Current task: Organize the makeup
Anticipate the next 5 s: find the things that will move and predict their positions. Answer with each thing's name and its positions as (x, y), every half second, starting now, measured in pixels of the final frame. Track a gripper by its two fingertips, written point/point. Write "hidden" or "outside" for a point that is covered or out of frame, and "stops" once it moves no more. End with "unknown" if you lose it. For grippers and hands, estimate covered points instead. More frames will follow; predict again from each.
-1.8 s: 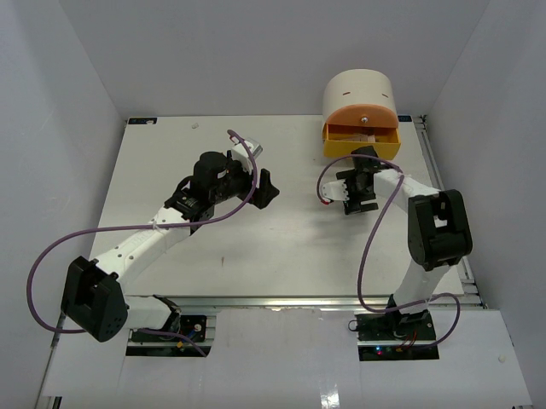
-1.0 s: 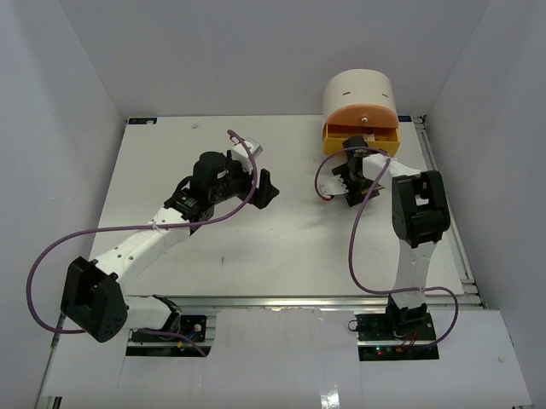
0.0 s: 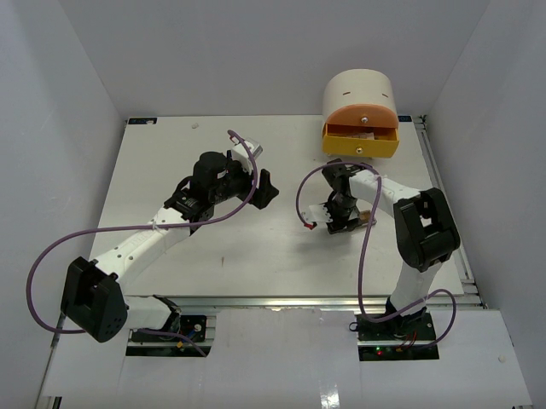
brown eyeshadow palette: (356, 221) (356, 226) (356, 226) (353, 219) (350, 216) (342, 164) hidden (352, 169) (356, 198) (357, 209) (357, 209)
robot's right gripper: (350, 230)/(343, 217) (348, 237)/(341, 218) (352, 236)/(346, 213) (353, 225)/(349, 212) (347, 221)/(345, 207) (343, 155)/(350, 139) (351, 122)/(362, 108) (347, 124)/(364, 103) (343, 131)/(361, 110) (340, 190)/(342, 164) (357, 209)/(353, 187)

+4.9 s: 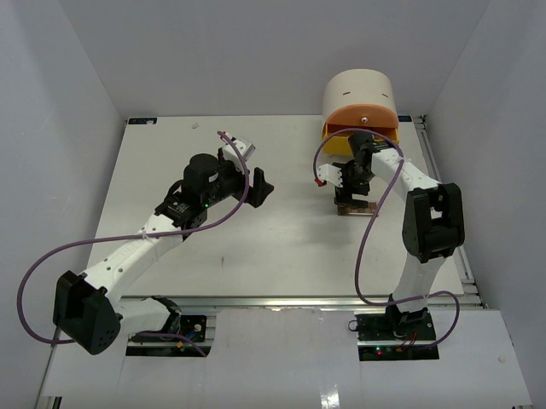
brown eyeshadow palette: (357, 209) (357, 209) (356, 203) (352, 188) hidden (344, 114) (344, 114) (343, 118) (336, 125) (328, 125) (332, 128)
robot's right gripper: (352, 208)/(350, 186) (356, 218)/(351, 198) (354, 217)/(350, 198) (352, 211)/(351, 197) (327, 161)/(333, 143) (335, 124)/(346, 112) (334, 120)/(346, 109) (334, 122)/(346, 112) (332, 128)/(348, 112) (326, 122)/(348, 99) (309, 120)/(314, 115)

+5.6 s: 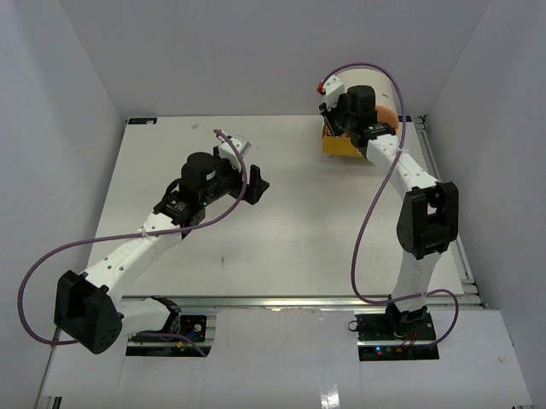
yellow drawer: (360, 141) (360, 141) (360, 141) (360, 141) (360, 141) (361, 138) (362, 136) (362, 133) stops
robot's left gripper: (245, 169)/(268, 183) (245, 169)/(268, 183) (259, 169)/(279, 181) (281, 148)/(299, 156) (251, 183)/(272, 193) (240, 183)/(263, 195) stops
robot's right gripper: (326, 121)/(330, 118) (331, 138)/(342, 128) (333, 172)/(336, 166) (363, 160)/(363, 160) (344, 162)/(346, 160) (344, 171)/(344, 170) (354, 178)/(358, 156) (352, 176)/(355, 152) (357, 152)/(364, 128) (349, 169)/(360, 144) (349, 177)/(371, 173)

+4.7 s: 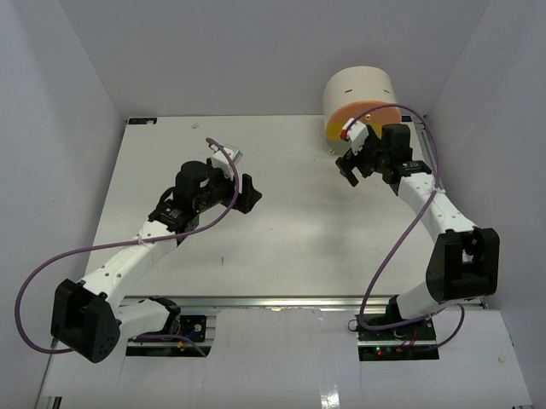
grey-green drawer: (359, 146) (359, 146) (359, 146) (359, 146) (359, 148) (360, 152) (360, 156) stops
robot's left gripper: (238, 181)/(261, 194) (237, 182)/(260, 194) (234, 181)/(257, 193) (231, 182)/(255, 192) (230, 182)/(253, 192) (229, 181)/(253, 191) (229, 180)/(252, 190) (230, 181)/(254, 191) (223, 184)/(245, 185) (195, 190)/(218, 182) (167, 194)/(194, 189)
robot's right gripper: (341, 171)/(359, 151) (354, 173)/(371, 176) (350, 164)/(359, 170) (356, 150)/(361, 157) (356, 146)/(359, 151) (357, 148)/(359, 151) (360, 167)/(361, 170) (360, 169)/(366, 178) (356, 175)/(366, 179) (292, 173)/(303, 160) (235, 176)/(250, 166)

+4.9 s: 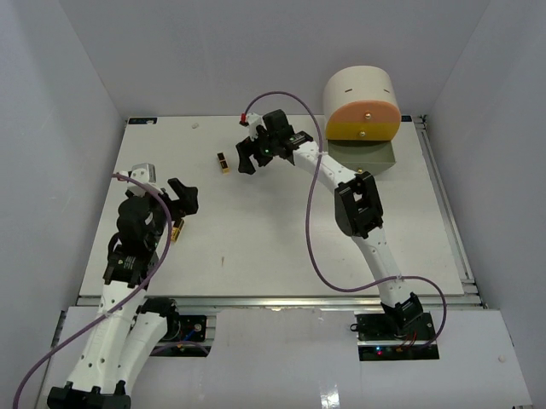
black and gold lipstick: (223, 163) (223, 163) hidden (223, 163) (223, 161) hidden hidden (219, 158) (222, 158) (228, 163) (256, 171)
robot's left gripper: (168, 193)/(195, 187) (168, 195)/(196, 190) (172, 196)/(199, 191) (207, 182)/(223, 177) (207, 174)/(226, 166) (219, 164)/(235, 160) (224, 165)/(227, 164) (210, 167)/(231, 156) (213, 156)/(225, 148) (223, 161)/(229, 158) (257, 167)/(261, 164)
robot's right gripper: (240, 171)/(255, 158) (222, 161)/(241, 154) (217, 170)/(235, 162) (297, 155)/(315, 140) (341, 191)/(351, 170) (346, 191)/(356, 173) (346, 192)/(355, 174) (346, 193)/(355, 175) (346, 193)/(355, 175) (345, 194)/(353, 177) (304, 204)/(312, 190)

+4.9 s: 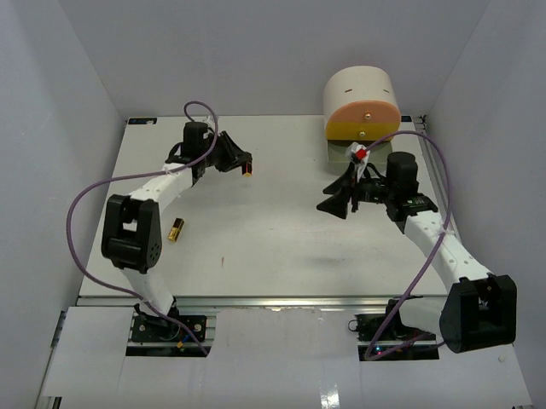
black and gold lipstick: (247, 165) (283, 185) (291, 183) (294, 184) (296, 187) (303, 184) (327, 163) (348, 146) hidden hidden hidden
robot's left gripper: (247, 162)/(251, 158) (283, 181)/(286, 178) (292, 179)/(294, 177) (297, 181)/(299, 178) (300, 182)/(301, 180) (300, 184)/(303, 178) (273, 164)/(285, 160) (215, 176)/(241, 178) (191, 198)/(219, 200) (172, 213)/(199, 207) (166, 229)/(186, 224)
robot's right gripper: (317, 205)/(323, 191) (292, 194)/(302, 189) (289, 192)/(297, 189) (288, 192)/(291, 191) (292, 193)/(292, 194) (297, 193)/(297, 192) (310, 188)/(313, 187) (350, 153)/(357, 150) (357, 153)/(371, 146) (317, 181)/(323, 168) (315, 201)/(317, 189)

